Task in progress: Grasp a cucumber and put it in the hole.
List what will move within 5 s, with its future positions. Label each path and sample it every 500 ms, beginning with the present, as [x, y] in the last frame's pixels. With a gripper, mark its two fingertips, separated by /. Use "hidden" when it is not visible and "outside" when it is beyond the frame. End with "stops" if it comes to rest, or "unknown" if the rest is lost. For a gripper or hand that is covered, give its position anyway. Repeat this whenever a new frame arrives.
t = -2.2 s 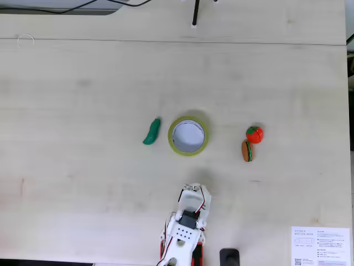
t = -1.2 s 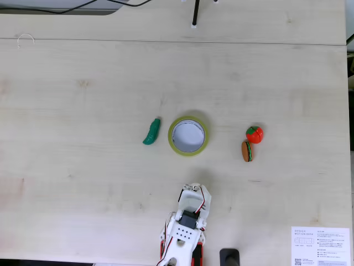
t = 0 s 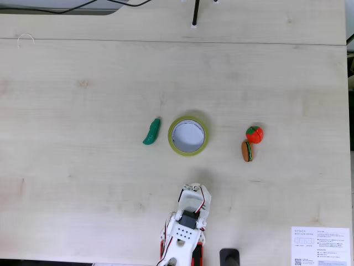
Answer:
gripper: [203, 188]/[203, 188] [203, 188]/[203, 188] [203, 188]/[203, 188] [203, 188]/[203, 188] [204, 186]/[204, 186] [209, 175]/[209, 175] [226, 159]/[226, 159] [219, 144]/[214, 142] [184, 131]/[173, 129] [159, 132]/[141, 133] [159, 133]/[139, 133]

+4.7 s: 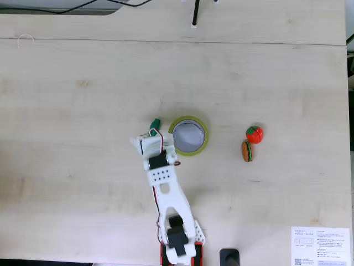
green toy cucumber: [152, 131] [152, 131] [152, 131] [152, 131] [154, 131] [154, 130] [158, 126] [186, 121] [196, 124] [194, 130] [217, 116]
gripper: [159, 132]/[139, 132] [159, 132]/[140, 132] [160, 132]/[142, 131] [157, 133]/[142, 132] [157, 132]/[151, 132] [157, 132]/[153, 132] [154, 124]/[149, 123] [189, 119]/[184, 117] [202, 124]/[197, 122] [201, 124]/[186, 116] [201, 125]/[178, 114]

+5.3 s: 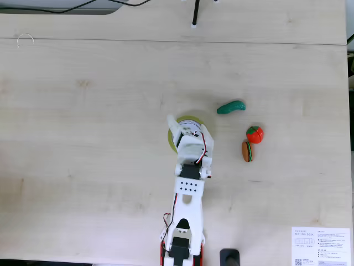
green toy cucumber: [231, 107] [231, 107] [231, 107] [231, 107] [231, 107] [232, 108] [233, 110] [233, 111] [234, 111] [238, 105] [223, 114]
gripper: [201, 125]/[181, 115] [216, 121]/[204, 104] [229, 110]/[223, 97] [237, 118]/[231, 103] [232, 120]/[227, 106] [234, 117]/[230, 107] [233, 117]/[231, 112] [233, 118]/[231, 113] [234, 118]/[232, 114] [238, 111]/[235, 106] [222, 119]/[218, 115]

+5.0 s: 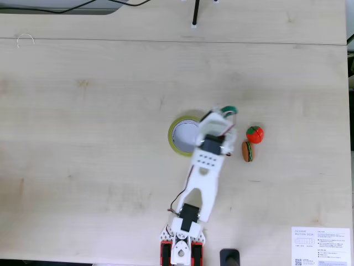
green toy cucumber: [223, 114] [191, 124] [191, 129] [191, 134] [191, 137] stops
gripper: [222, 119]/[218, 115] [193, 128]/[188, 125] [189, 133]/[184, 129] [189, 131]/[171, 118] [189, 143]/[171, 131] [188, 164]/[178, 158] [188, 176]/[185, 174] [187, 182]/[187, 182] stops

